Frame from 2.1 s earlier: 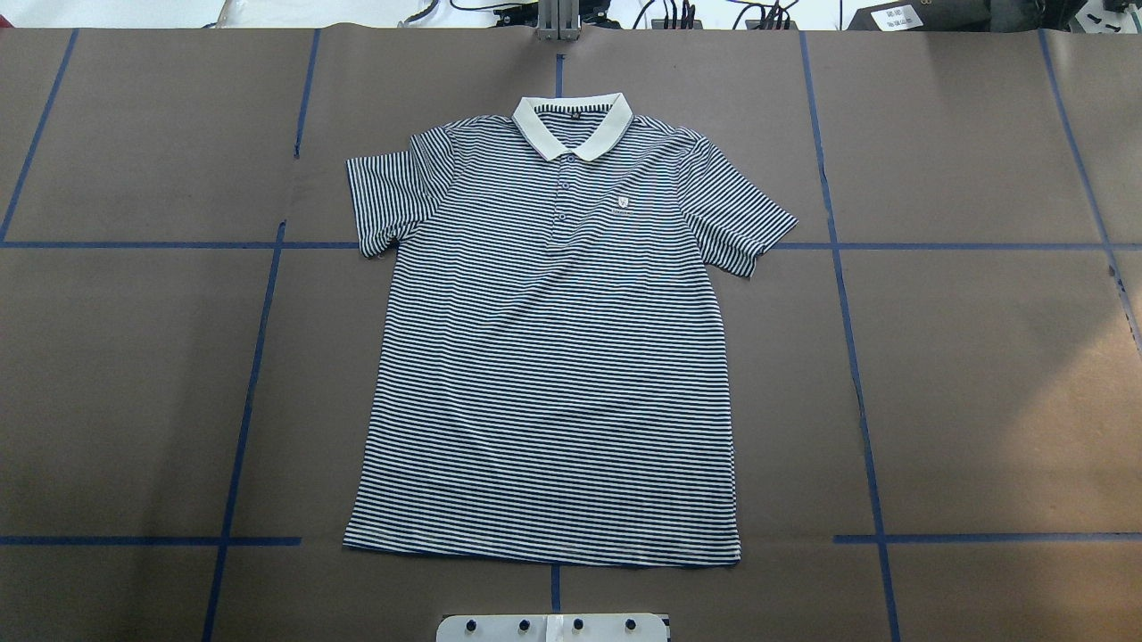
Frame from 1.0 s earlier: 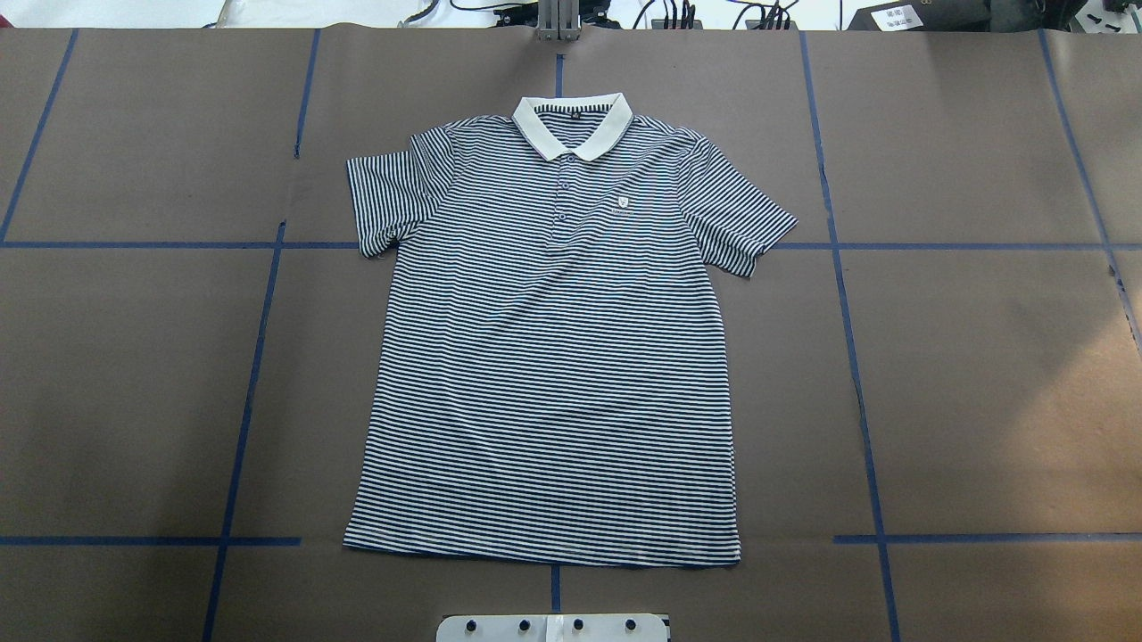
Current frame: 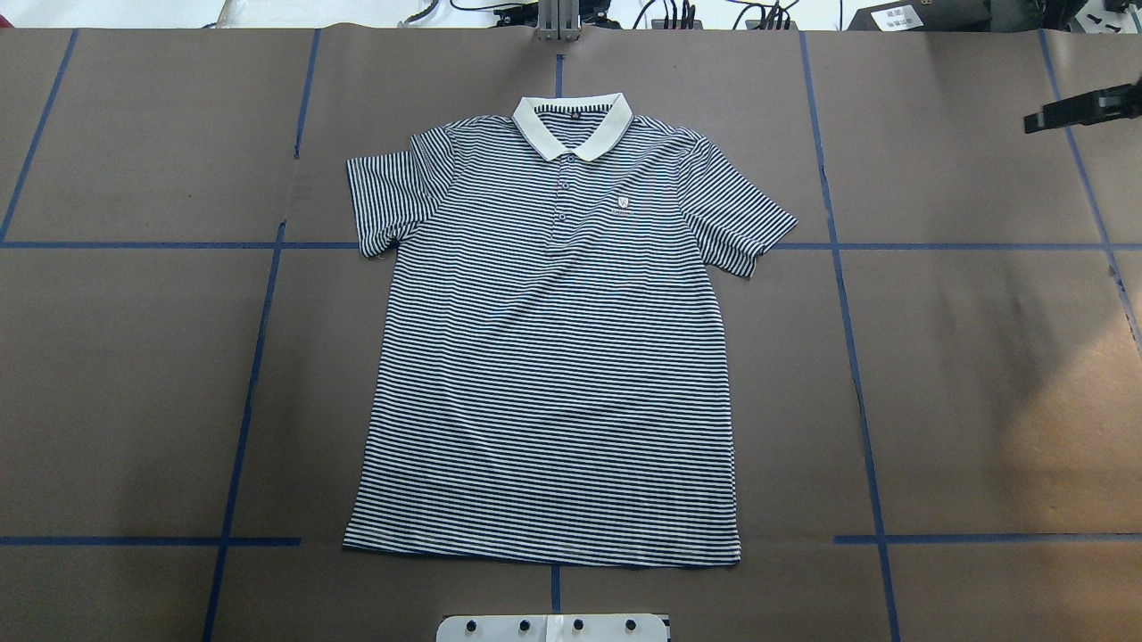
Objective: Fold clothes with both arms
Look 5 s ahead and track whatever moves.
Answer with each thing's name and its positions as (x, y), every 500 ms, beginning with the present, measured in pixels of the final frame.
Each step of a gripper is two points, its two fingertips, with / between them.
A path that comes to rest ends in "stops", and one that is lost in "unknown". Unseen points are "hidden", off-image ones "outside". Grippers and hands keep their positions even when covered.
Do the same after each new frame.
robot's right gripper: (1023, 129)/(1080, 121) (820, 133)/(872, 144) (770, 175)/(809, 183) (769, 202)/(800, 207) (776, 214)/(805, 218) (776, 219)/(805, 223) (786, 220)/(788, 220) (769, 202)/(769, 202) (678, 177)/(678, 177) (616, 166)/(616, 166) (583, 157)/(606, 165)

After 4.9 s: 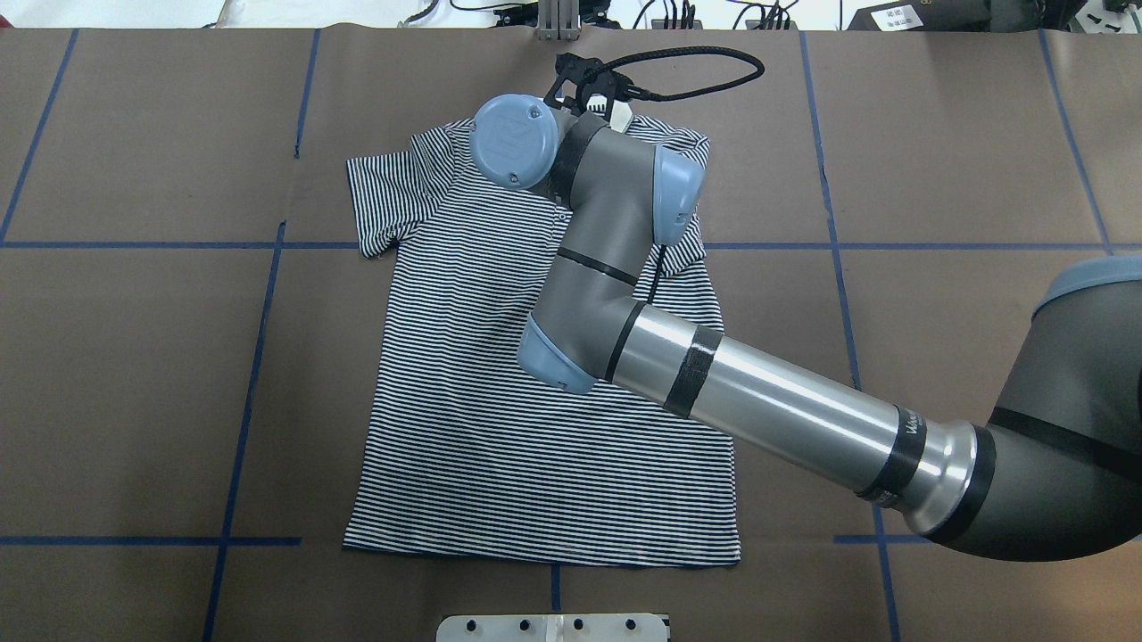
robot's left gripper: outside outside/(52, 111) (184, 111)/(238, 127) (310, 140)/(355, 142) (337, 151)/(377, 153) (339, 151)/(376, 155) (339, 154)/(370, 157) (339, 156)/(369, 158) (346, 163)/(373, 164) (349, 166)/(371, 167) (363, 170)/(364, 170)
robot's right gripper: (593, 163)/(605, 168) (607, 138)/(670, 149) (762, 136)/(834, 133) (813, 155)/(881, 150) (817, 157)/(884, 152) (820, 158)/(887, 154) (822, 161)/(889, 156) stops

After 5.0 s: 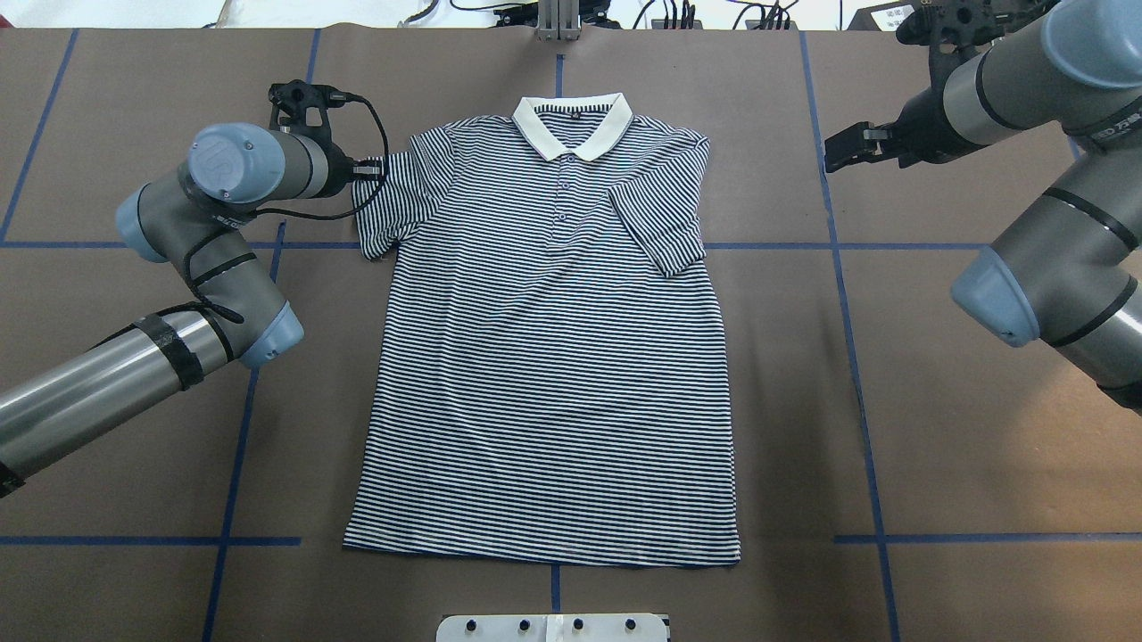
robot's left gripper: (364, 169)/(365, 170) (395, 151)/(396, 151) (492, 178)/(493, 178) (508, 181)/(530, 180) (467, 195)/(531, 200) (404, 261)/(470, 269) (383, 411)/(449, 411) (356, 485)/(399, 481) (341, 505)/(383, 501) (338, 521)/(380, 519) (344, 528)/(380, 526)
robot's right gripper: (828, 166)/(895, 161) (828, 165)/(895, 161) (827, 164)/(894, 160) (824, 164)/(891, 160) (764, 196)/(831, 205) (672, 358)/(737, 375) (685, 468)/(742, 487) (692, 474)/(746, 492) stops

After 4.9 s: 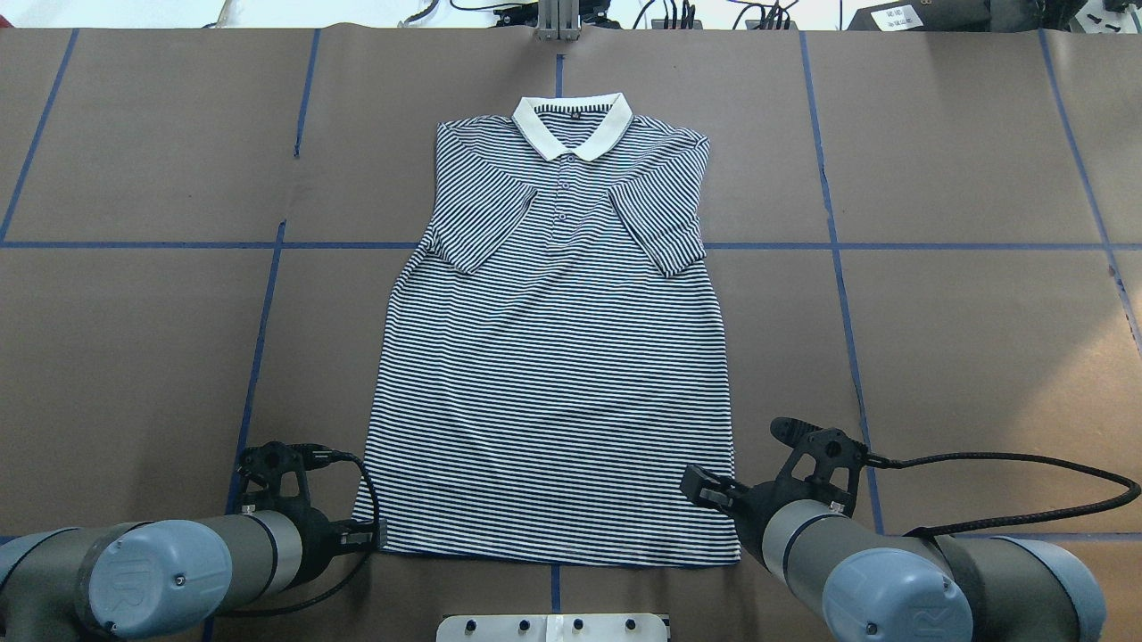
striped polo shirt: (555, 350) (555, 350) (555, 350) (555, 350) (555, 350) (555, 350) (555, 350) (555, 350) (560, 390) (564, 417) (562, 350)
robot's left gripper: (341, 527)/(381, 526) (354, 527)/(374, 527) (364, 527)/(366, 527) (369, 526)/(370, 526) (380, 525)/(381, 525) (380, 526)/(381, 526) (380, 528)/(381, 528) (380, 528)/(381, 528) (365, 541)/(367, 541) (337, 547)/(338, 547) (349, 352)/(350, 353)
robot's right gripper: (694, 473)/(750, 492) (694, 473)/(750, 492) (694, 474)/(749, 493) (686, 496)/(737, 514) (698, 512)/(735, 526) (703, 526)/(741, 540) (705, 532)/(742, 546) (720, 535)/(722, 536) (740, 541)/(742, 542) (787, 552)/(790, 553) (754, 411)/(757, 412)

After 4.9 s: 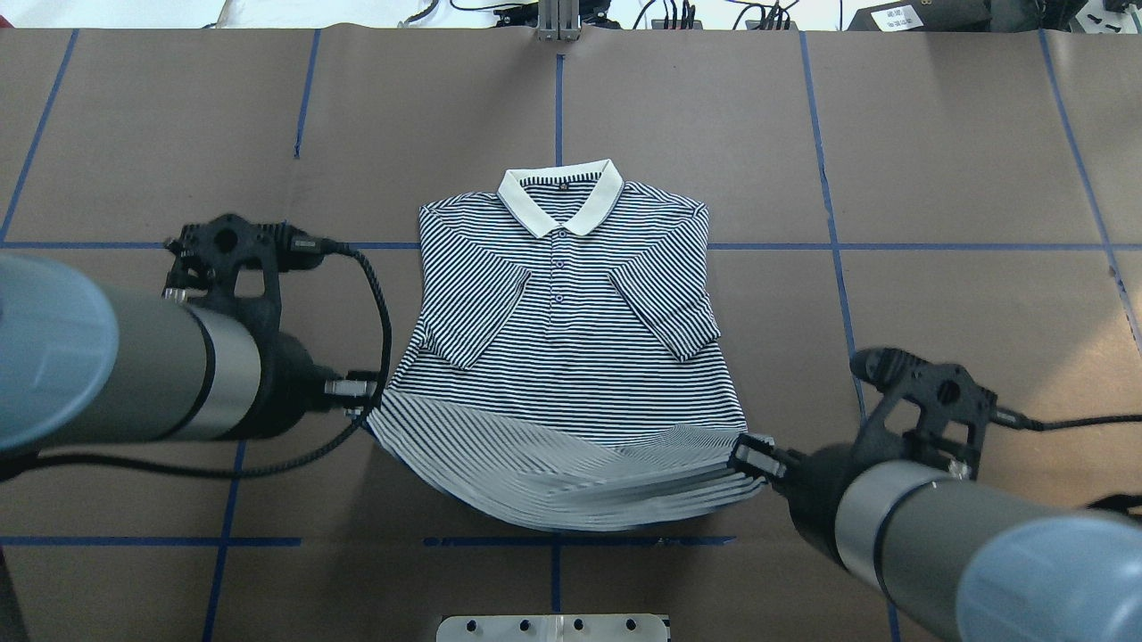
striped polo shirt: (562, 357) (560, 329) (558, 301) (557, 288) (557, 287) (557, 289) (557, 289) (557, 289) (556, 289) (544, 286) (531, 283)
robot's left gripper: (352, 402)/(354, 402) (340, 240)/(341, 240) (374, 180)/(375, 180) (389, 169)/(389, 169) (383, 173)/(394, 175) (342, 186)/(402, 201) (338, 260)/(400, 268) (373, 343)/(399, 342) (380, 367)/(405, 366) (394, 378)/(403, 377) (379, 357)/(380, 357)
robot's right gripper: (761, 459)/(764, 460) (757, 288)/(759, 289) (723, 214)/(725, 215) (707, 195)/(709, 196) (707, 202)/(718, 206) (699, 182)/(757, 193) (742, 185)/(809, 188) stops

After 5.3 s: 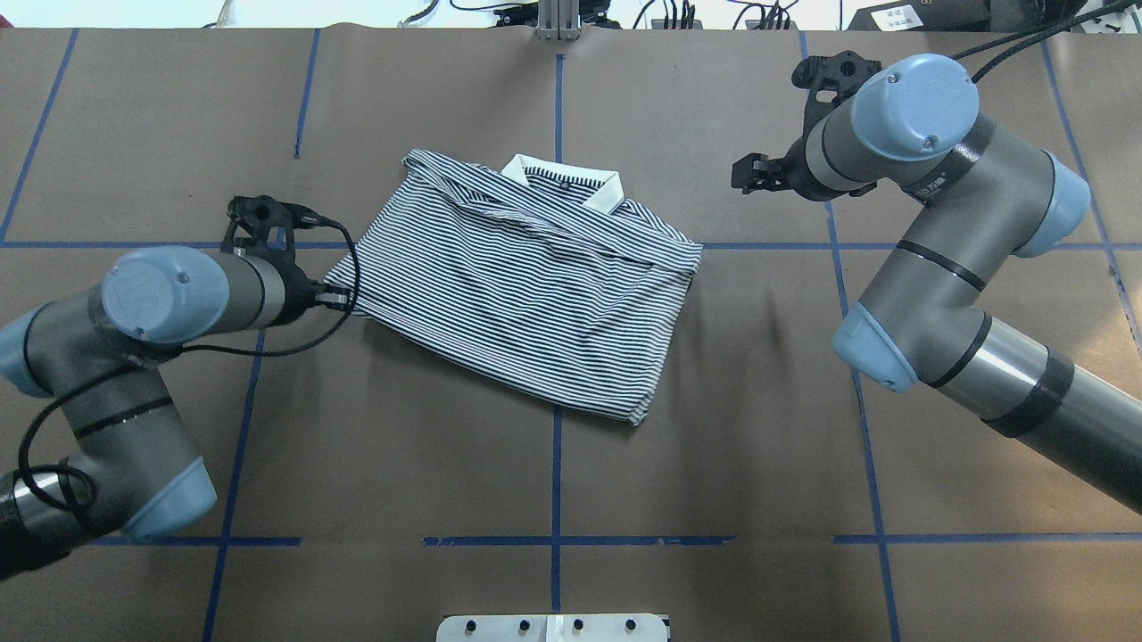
striped polo shirt: (523, 282) (477, 255) (431, 227) (414, 218) (414, 218) (414, 218) (414, 218) (415, 217) (446, 222) (507, 239) (527, 251)
robot's left gripper: (329, 292)/(330, 292) (287, 153)/(288, 154) (282, 82)/(289, 84) (255, 66)/(310, 89) (255, 65)/(313, 90) (255, 66)/(314, 90) (254, 66)/(313, 90) (254, 67)/(313, 91) (250, 67)/(309, 92) (246, 72)/(306, 97) (251, 76)/(310, 102)
robot's right gripper: (747, 188)/(815, 192) (746, 188)/(813, 193) (739, 186)/(806, 193) (653, 175)/(706, 200) (570, 174)/(597, 196) (538, 195)/(565, 215) (527, 197)/(553, 218) (532, 199)/(550, 213) (573, 208)/(575, 210) (650, 258)/(652, 259) (668, 291)/(677, 296)

